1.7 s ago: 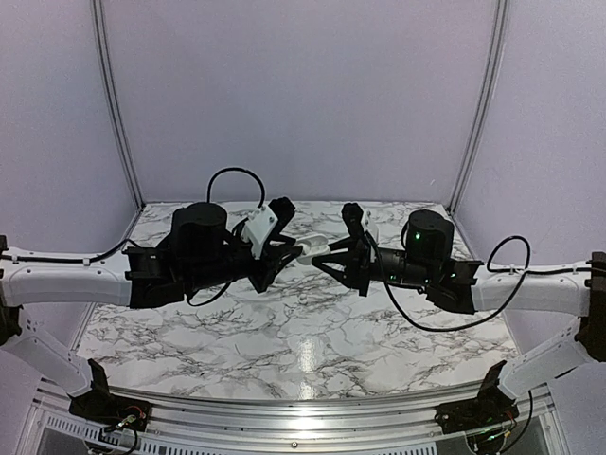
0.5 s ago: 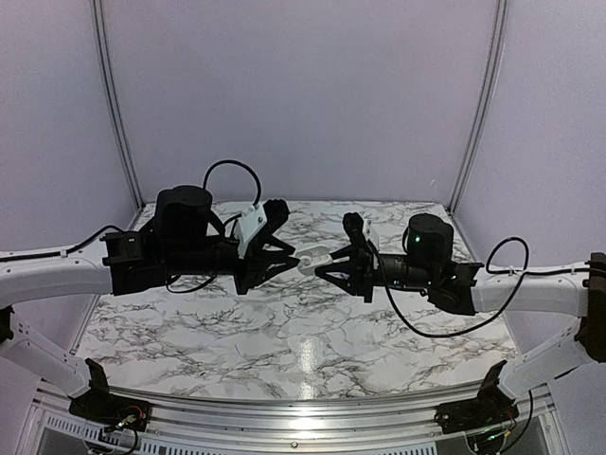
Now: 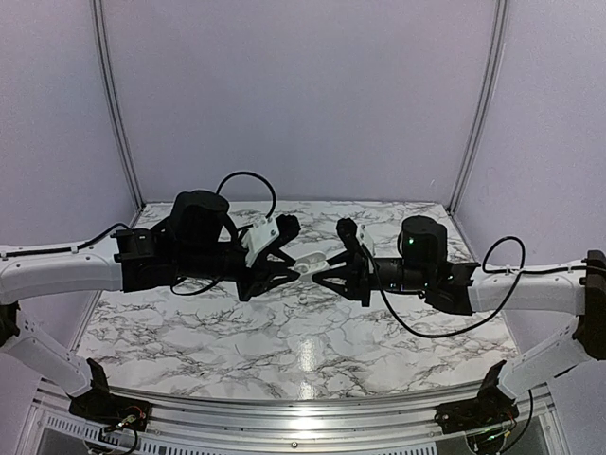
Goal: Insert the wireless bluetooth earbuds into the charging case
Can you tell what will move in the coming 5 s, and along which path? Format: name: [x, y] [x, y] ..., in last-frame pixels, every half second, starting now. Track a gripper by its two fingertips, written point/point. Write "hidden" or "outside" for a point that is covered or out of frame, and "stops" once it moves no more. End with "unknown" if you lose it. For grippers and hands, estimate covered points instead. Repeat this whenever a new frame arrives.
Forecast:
white charging case: [312, 266] [310, 269] [308, 271] [308, 274] [310, 282] [310, 282] [308, 281] stops
white earbud: [302, 268] [301, 270] [300, 272] [300, 277] [302, 284] [301, 285] [299, 284] stops
robot's left gripper: [293, 264]/[297, 276] [292, 262]/[296, 274] [294, 268]/[296, 275] [295, 275]/[296, 278] [297, 285]/[297, 287] [292, 275]/[293, 286] [289, 271]/[290, 279] [288, 269]/[290, 282] [290, 276]/[291, 287] [289, 275]/[290, 284] [291, 282]/[292, 285]
robot's right gripper: [314, 278]/[317, 269] [312, 280]/[315, 271] [310, 281]/[313, 271] [310, 286]/[311, 277] [314, 295]/[313, 285] [314, 292]/[313, 281] [312, 292]/[311, 282] stops

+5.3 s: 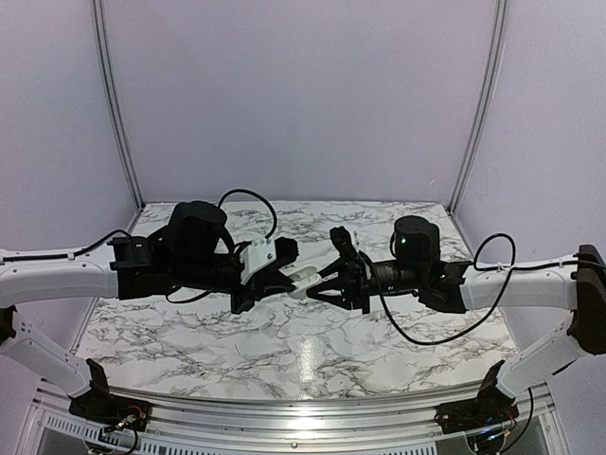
white charging case: [304, 282] [306, 289] [306, 287] [314, 274] [342, 252] [351, 249] stops
white earbud: [296, 285] [300, 294] [300, 292] [308, 278] [334, 256] [342, 252] stops
white earbud: [303, 300] hidden hidden [303, 300] [303, 300] [303, 300] [303, 300] [302, 300] [287, 301] [281, 309] [281, 309]
robot's left gripper: [292, 286]/[292, 288] [296, 296]/[296, 298] [294, 287]/[295, 297] [269, 245]/[277, 272] [280, 274]/[288, 285] [286, 284]/[294, 293] [302, 279]/[308, 286] [303, 288]/[308, 295] [291, 290]/[292, 291] [264, 287]/[268, 289] [274, 295]/[281, 298]
robot's right gripper: [308, 293]/[308, 284] [310, 300]/[309, 291] [309, 298]/[309, 289] [317, 289]/[317, 280] [349, 257]/[352, 251] [353, 259]/[356, 253] stops

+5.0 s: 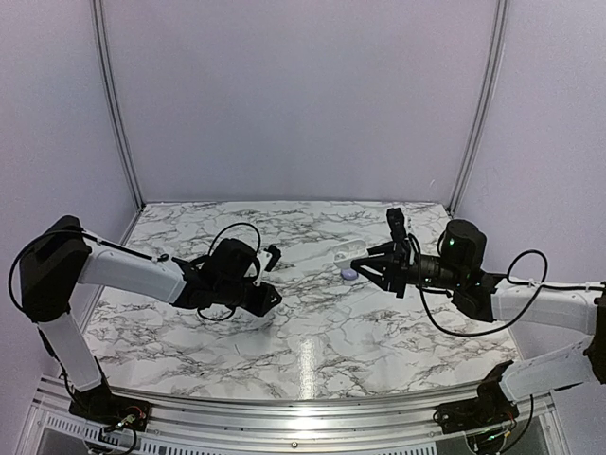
white charging case: [350, 253] [352, 256] [352, 256] [352, 256] [352, 256] [352, 257] [352, 257] [352, 258] [352, 258] [352, 258] [331, 271]
white earbud: [342, 256] [343, 259] [344, 259] [344, 259] [344, 259] [344, 260] [344, 260] [344, 261] [344, 261] [344, 261] [324, 276]
white earbud: [281, 309] [281, 309] [281, 309] [281, 311] [281, 316] [281, 316] [281, 316] [280, 316] [276, 317] [272, 314] [287, 275]
robot's left gripper: [274, 298]/[280, 300] [284, 289]/[292, 300] [285, 299]/[294, 306] [277, 312]/[285, 317] [268, 289]/[281, 296] [283, 306]/[293, 313] [280, 312]/[290, 319] [277, 310]/[287, 317] [273, 312]/[277, 316] [270, 305]/[273, 308] [280, 264]/[282, 269]
robot's right gripper: [353, 263]/[356, 256] [354, 266]/[357, 259] [355, 265]/[358, 258] [355, 265]/[358, 258] [355, 266]/[357, 259] [355, 266]/[357, 259] [355, 267]/[357, 260] [355, 268]/[357, 261] [355, 267]/[357, 260] [355, 268]/[357, 261] [342, 280]/[343, 273]

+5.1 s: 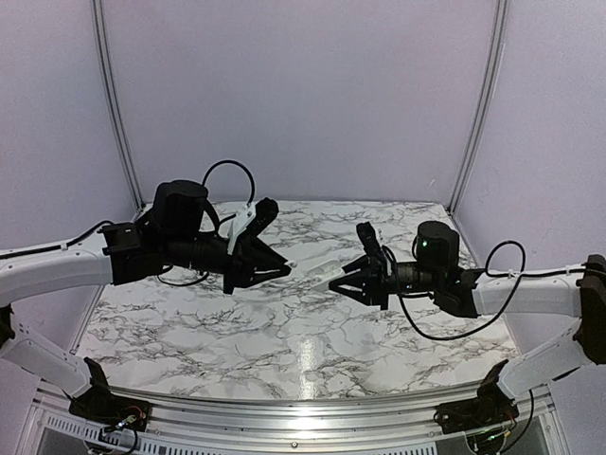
white charging case: [326, 275] [309, 290] [308, 290] [308, 290] [308, 291] [308, 291] [307, 291] [303, 294] [300, 297] [301, 297] [305, 298]
white earbud: [319, 280] [302, 296] hidden hidden hidden hidden [301, 297] [297, 299] [294, 300] [295, 301] [299, 303]
white earbud: [292, 264] [310, 281] [313, 284] [315, 285] [315, 286] [315, 287] [313, 289] [310, 292] stops
robot's left gripper: [287, 265]/[288, 271] [305, 282]/[306, 287] [308, 282]/[309, 288] [310, 287]/[311, 293] [310, 283]/[313, 294] [307, 278]/[310, 292] [296, 274]/[299, 286] [301, 288]/[302, 295] [302, 286]/[304, 291] [303, 291]/[304, 291] [309, 295]/[309, 295]
robot's right gripper: [331, 286]/[331, 278] [314, 300]/[313, 292] [312, 300]/[311, 291] [312, 302]/[311, 292] [312, 302]/[311, 292] [311, 299]/[311, 290] [312, 302]/[312, 294] [307, 302]/[308, 294] [305, 306]/[306, 297] [306, 306]/[306, 298] [312, 309]/[312, 300]

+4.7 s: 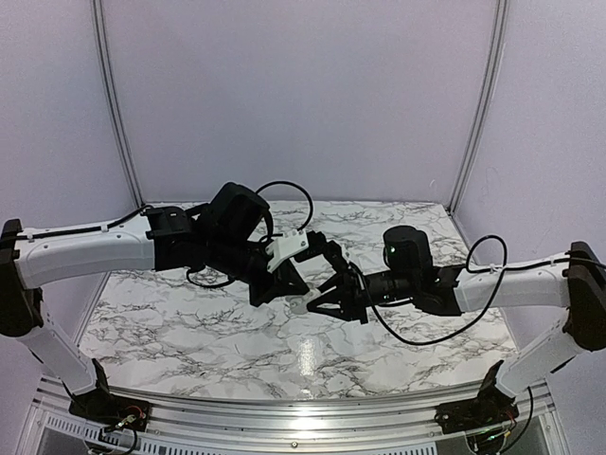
white charging case: [303, 298] [306, 299] [308, 288] [308, 287] [307, 287] [307, 288] [307, 288] [302, 286] [301, 283] hidden [299, 276]
robot's left gripper: [306, 293]/[306, 293] [311, 296]/[311, 296] [299, 278]/[300, 283] [290, 277]/[291, 283] [277, 263]/[284, 302] [296, 281]/[296, 325] [299, 282]/[302, 319] [298, 278]/[304, 305] [297, 278]/[302, 300] [297, 263]/[309, 315] [284, 259]/[298, 297]
robot's right gripper: [308, 307]/[309, 298] [313, 309]/[313, 300] [312, 298]/[312, 288] [312, 297]/[312, 288] [312, 299]/[312, 289] [312, 295]/[312, 286] [314, 293]/[313, 285] [308, 290]/[308, 284] [304, 288]/[305, 283] [303, 281]/[304, 276] [302, 280]/[304, 275]

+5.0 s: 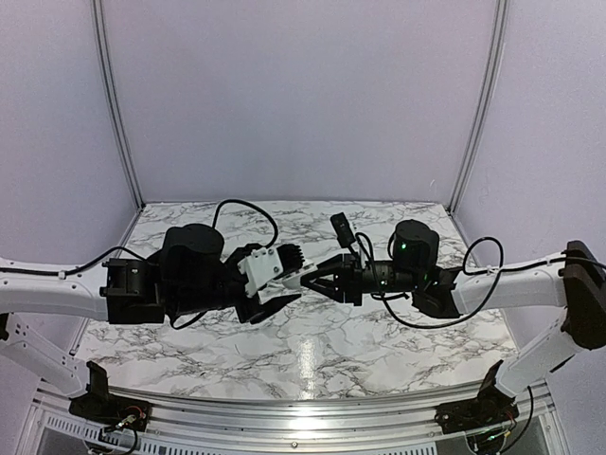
robot's left gripper: [284, 260]/[297, 295] [282, 255]/[289, 280] [293, 259]/[304, 295] [293, 262]/[301, 284] [294, 263]/[300, 284] [293, 262]/[301, 287] [276, 253]/[284, 279] [284, 261]/[290, 280] [289, 261]/[296, 286] [292, 263]/[299, 285] [287, 258]/[295, 279]
robot's right gripper: [302, 280]/[304, 275] [305, 282]/[305, 275] [303, 277]/[304, 272] [301, 277]/[302, 272] [300, 278]/[302, 271] [302, 277]/[303, 273] [305, 281]/[305, 275] [305, 289]/[305, 281] [305, 294]/[304, 286] stops

